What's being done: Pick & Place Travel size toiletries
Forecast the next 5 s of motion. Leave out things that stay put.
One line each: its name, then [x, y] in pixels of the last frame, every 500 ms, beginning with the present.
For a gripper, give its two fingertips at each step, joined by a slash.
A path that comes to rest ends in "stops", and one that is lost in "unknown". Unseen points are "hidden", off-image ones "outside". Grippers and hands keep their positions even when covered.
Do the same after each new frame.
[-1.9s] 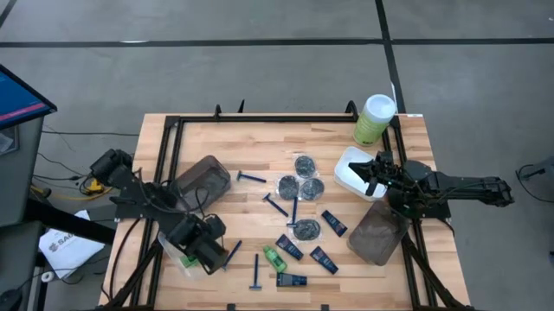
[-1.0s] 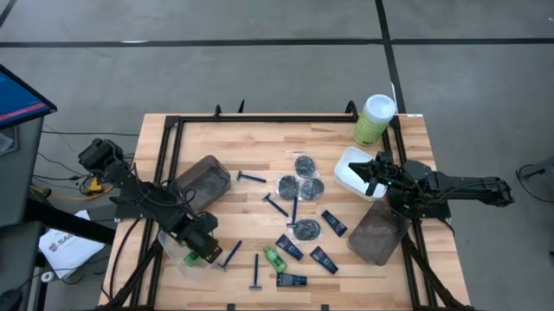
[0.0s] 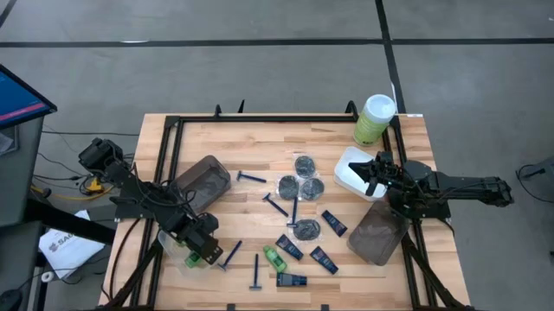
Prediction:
robot's left gripper: [204, 249]/[211, 254] [203, 250]/[211, 257] [204, 246]/[212, 250] [242, 212]/[243, 216] [271, 202]/[269, 212] [278, 223]/[272, 240] [277, 237]/[268, 253] [273, 239]/[265, 255] [273, 240]/[266, 254] [272, 244]/[267, 253] [272, 246]/[267, 253]

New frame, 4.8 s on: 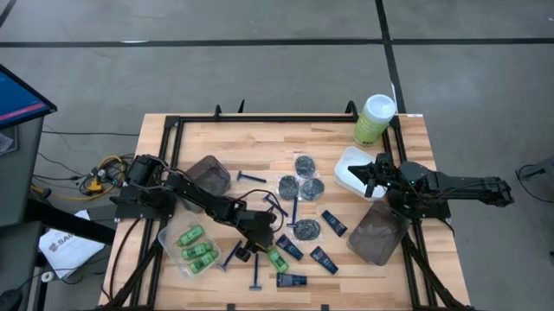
small green bottle: [277, 258] [279, 259] [285, 256] [286, 257] [286, 257] [286, 257] [286, 257] [286, 257] [287, 257] [288, 257] [260, 254]
robot's left gripper: [272, 246]/[267, 253] [270, 249]/[267, 253] [270, 248]/[268, 251] [274, 243]/[271, 253] [277, 241]/[276, 254] [275, 244]/[275, 257] [281, 250]/[282, 264] [277, 253]/[278, 268] [277, 255]/[278, 264] [278, 256]/[278, 262] [257, 247]/[257, 253]

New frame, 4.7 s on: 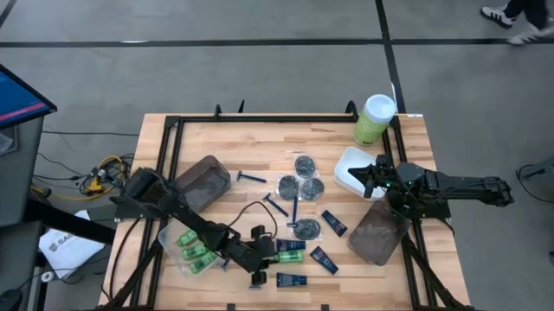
small green bottle: [288, 257] [241, 253] [200, 251] [196, 249] [196, 245] [195, 241] stops
robot's left gripper: [277, 257]/[278, 262] [231, 241]/[232, 246] [182, 253]/[183, 257] [177, 248]/[179, 252] [178, 244]/[183, 253] [198, 229]/[206, 240] [205, 186]/[205, 187] [191, 166]/[191, 166] [185, 177]/[185, 177] [185, 190]/[185, 190] [193, 198]/[193, 198]
robot's right gripper: [349, 170]/[349, 170] [349, 170]/[349, 170] [349, 170]/[349, 170] [348, 170]/[348, 170] [349, 170]/[349, 170] [352, 165]/[354, 162] [341, 160]/[345, 153] [320, 190]/[324, 183] [313, 214]/[320, 204] [317, 215]/[326, 205] [321, 218]/[329, 208]

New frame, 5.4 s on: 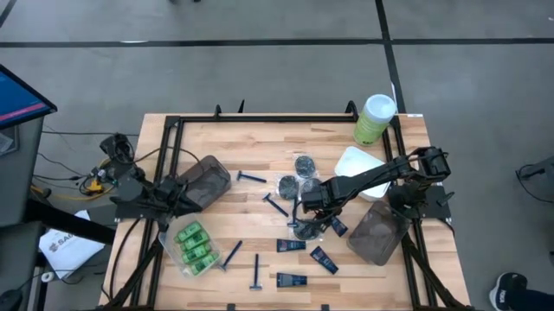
dark blue tube: [335, 223] [337, 222] [334, 206] [352, 182] hidden [335, 202] [335, 203] [334, 204] [334, 209] [345, 212] [371, 234]
robot's right gripper: [325, 219]/[333, 209] [328, 216]/[331, 212] [322, 198]/[326, 195] [348, 176]/[352, 174] [350, 200]/[350, 200] [326, 201]/[337, 191] [323, 199]/[333, 189] [321, 205]/[328, 197] [321, 204]/[325, 200] [333, 202]/[339, 199] [359, 222]/[365, 219]

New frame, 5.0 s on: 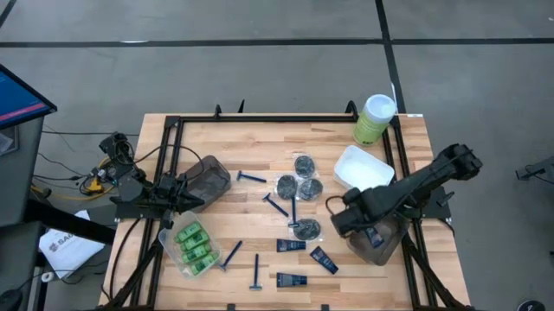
robot's right gripper: [359, 222]/[365, 219] [360, 234]/[366, 230] [359, 236]/[366, 231] [347, 241]/[357, 232] [317, 242]/[327, 232] [312, 258]/[321, 246] [310, 256]/[320, 245] [308, 250]/[317, 239] [303, 247]/[313, 236] [301, 248]/[312, 236] [304, 253]/[314, 240]

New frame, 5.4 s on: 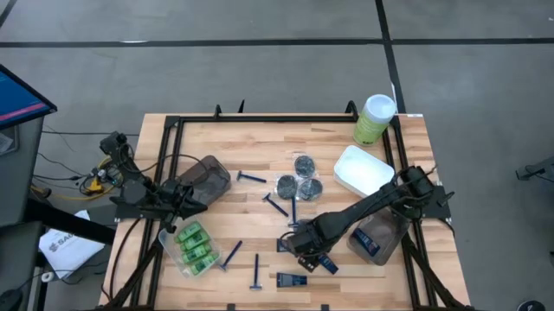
dark blue tube: [324, 260] [324, 260] [324, 260] [324, 261] [323, 265] [322, 267] [330, 252] [354, 235] [369, 233] [375, 238] [378, 241]
robot's right gripper: [314, 260]/[325, 247] [321, 271]/[331, 256] [319, 268]/[329, 255] [320, 267]/[328, 256] [320, 268]/[322, 265] [319, 268]/[320, 267] [324, 253]/[325, 252] [354, 227]/[355, 225] [371, 230]/[373, 229] [378, 235]/[380, 234] [379, 236]/[381, 234]

